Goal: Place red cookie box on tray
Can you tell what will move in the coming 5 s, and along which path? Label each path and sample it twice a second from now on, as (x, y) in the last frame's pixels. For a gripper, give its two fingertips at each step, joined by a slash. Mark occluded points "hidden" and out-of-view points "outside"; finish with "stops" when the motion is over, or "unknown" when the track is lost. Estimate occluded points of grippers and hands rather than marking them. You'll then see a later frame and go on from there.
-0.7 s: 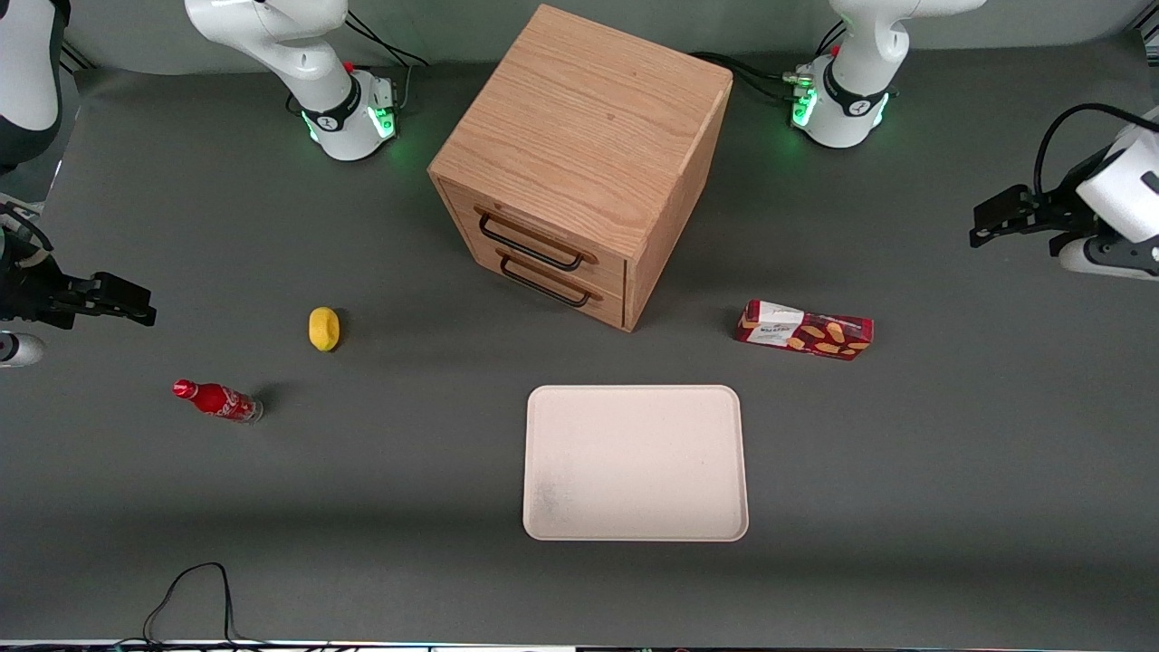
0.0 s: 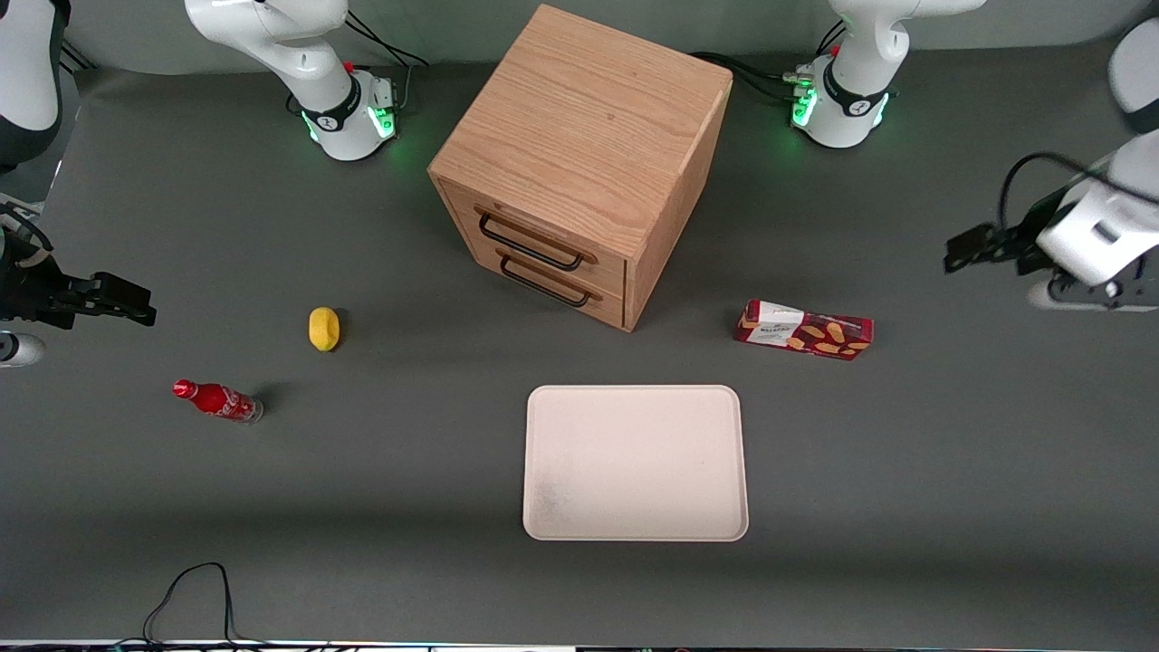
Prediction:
gripper: (948, 268)/(1015, 269) (874, 318)/(922, 287) (874, 318)/(922, 287) (867, 325)/(909, 289) (867, 326)/(908, 289) (866, 328)/(907, 290) (866, 330)/(904, 291) (865, 334)/(901, 293) (865, 336)/(899, 294) stops

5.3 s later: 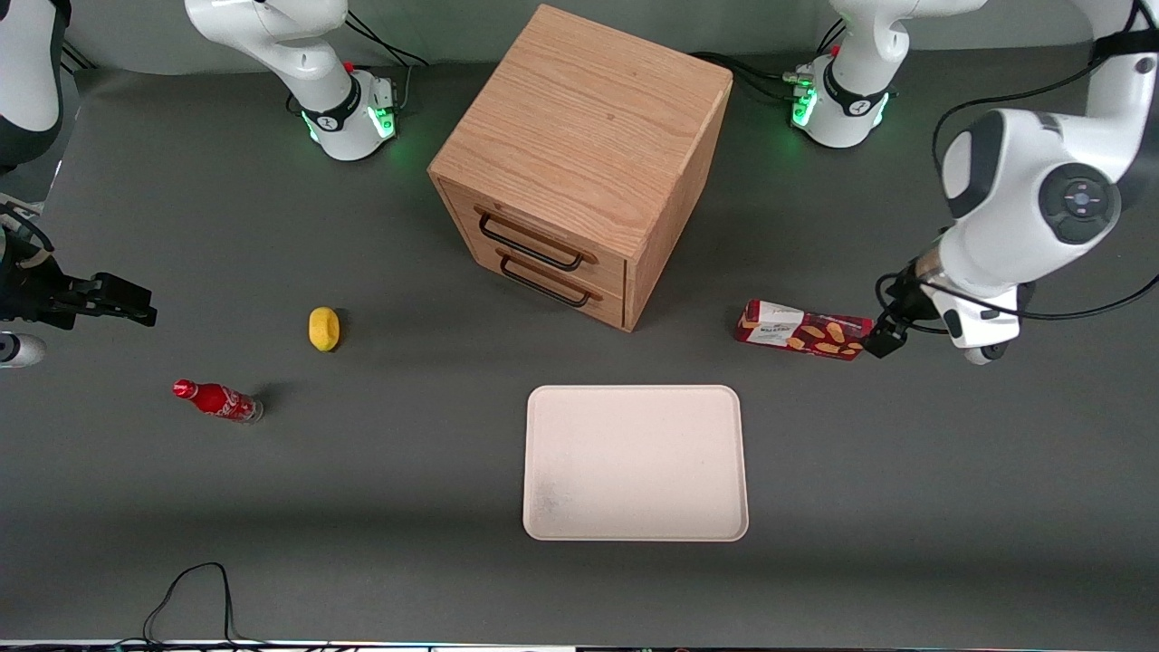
red cookie box: (804, 330) (804, 330) (804, 331) (801, 337) (810, 351) (800, 383) (765, 422) (735, 452) (720, 453) stops
gripper: (862, 347)/(886, 300) (801, 366)/(813, 319) (804, 362)/(815, 318) (803, 347)/(809, 328) (813, 348)/(814, 347) (835, 375)/(837, 375) (759, 418)/(761, 418) (733, 457)/(735, 457) (716, 454)/(723, 454) (708, 461)/(758, 461) (836, 419)/(900, 410)

